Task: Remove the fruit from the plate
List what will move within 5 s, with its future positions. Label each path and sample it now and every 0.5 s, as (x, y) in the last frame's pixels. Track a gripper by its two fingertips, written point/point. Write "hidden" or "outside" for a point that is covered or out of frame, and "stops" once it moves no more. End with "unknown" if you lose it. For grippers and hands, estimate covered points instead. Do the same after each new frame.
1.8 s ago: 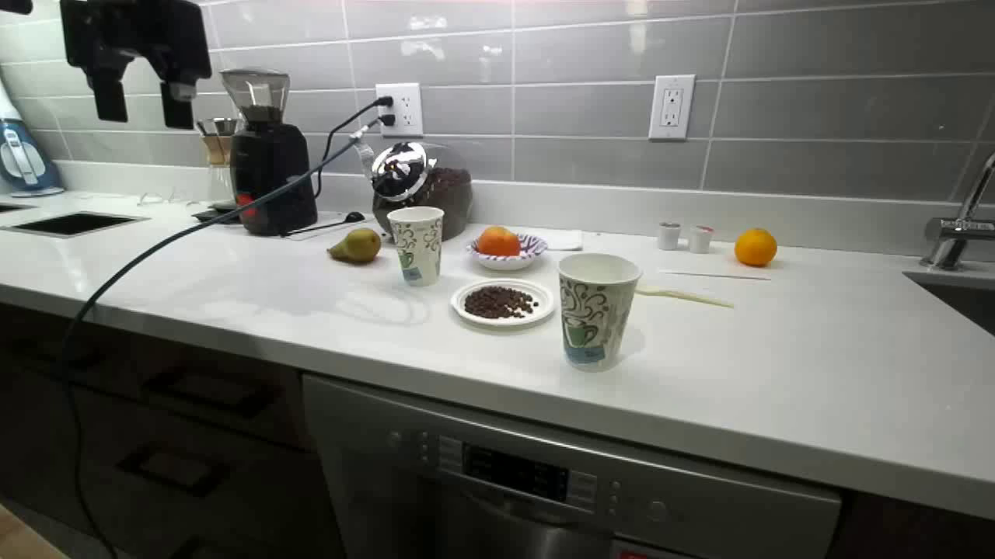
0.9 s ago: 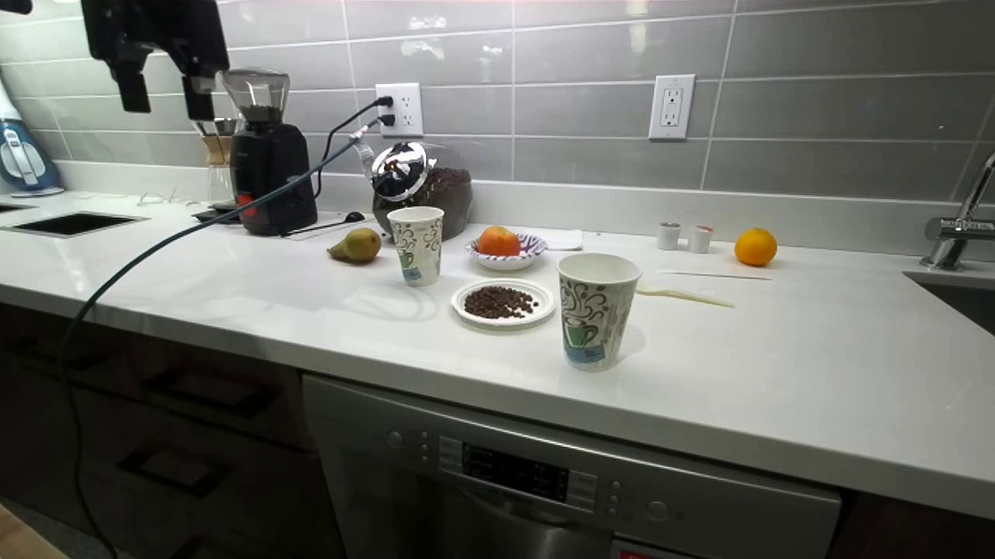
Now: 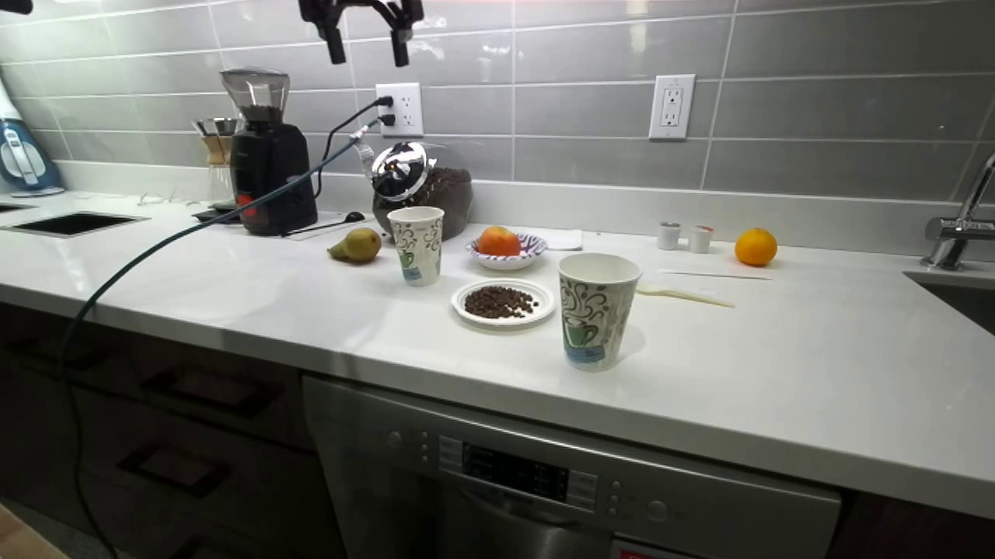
gripper: (399, 65)/(341, 63) (472, 107)/(420, 101) (496, 125)/(447, 119) (514, 138)/(465, 131) (526, 184)/(479, 176) (519, 214)/(473, 204) (523, 228)/(478, 216) (524, 236)/(479, 225) (521, 242)/(477, 230) (520, 248)/(476, 237) (518, 255)/(479, 246)

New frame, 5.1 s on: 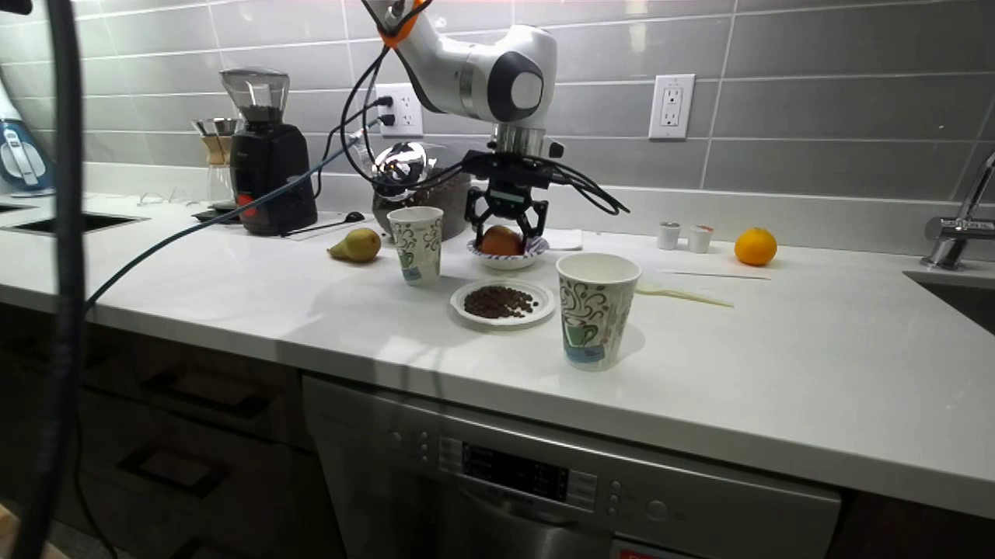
red-orange apple: (501, 244) (496, 238) (501, 193) (561, 130) (583, 125) (616, 144) (637, 171) (640, 197) (636, 215) (637, 219) (637, 224)
gripper: (519, 255)/(480, 246) (515, 250)/(476, 243) (520, 203)/(479, 197) (587, 141)/(545, 128) (604, 140)/(562, 121) (634, 159)/(594, 142) (656, 187)/(617, 171) (656, 212)/(617, 197) (653, 229)/(614, 215) stops

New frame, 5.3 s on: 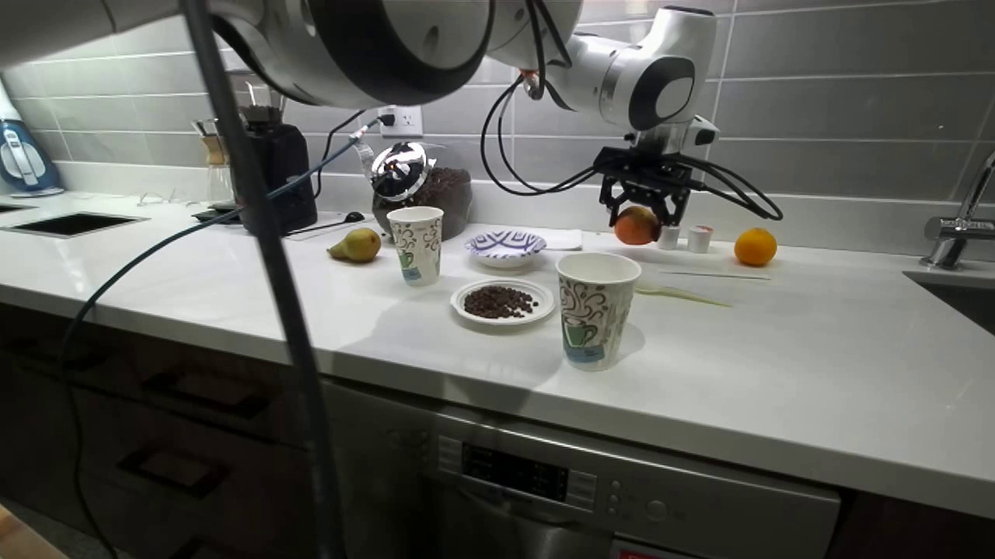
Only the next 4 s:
red-orange apple: (637, 227) (638, 233) (639, 239) (643, 243) (649, 245) stops
gripper: (654, 239)/(614, 226) (651, 247)/(612, 233) (654, 253)/(616, 237) (659, 253)/(615, 236) (674, 258)/(626, 247) (671, 267)/(620, 260) (670, 260)/(616, 254) (651, 251)/(596, 238) (591, 246)/(548, 224)

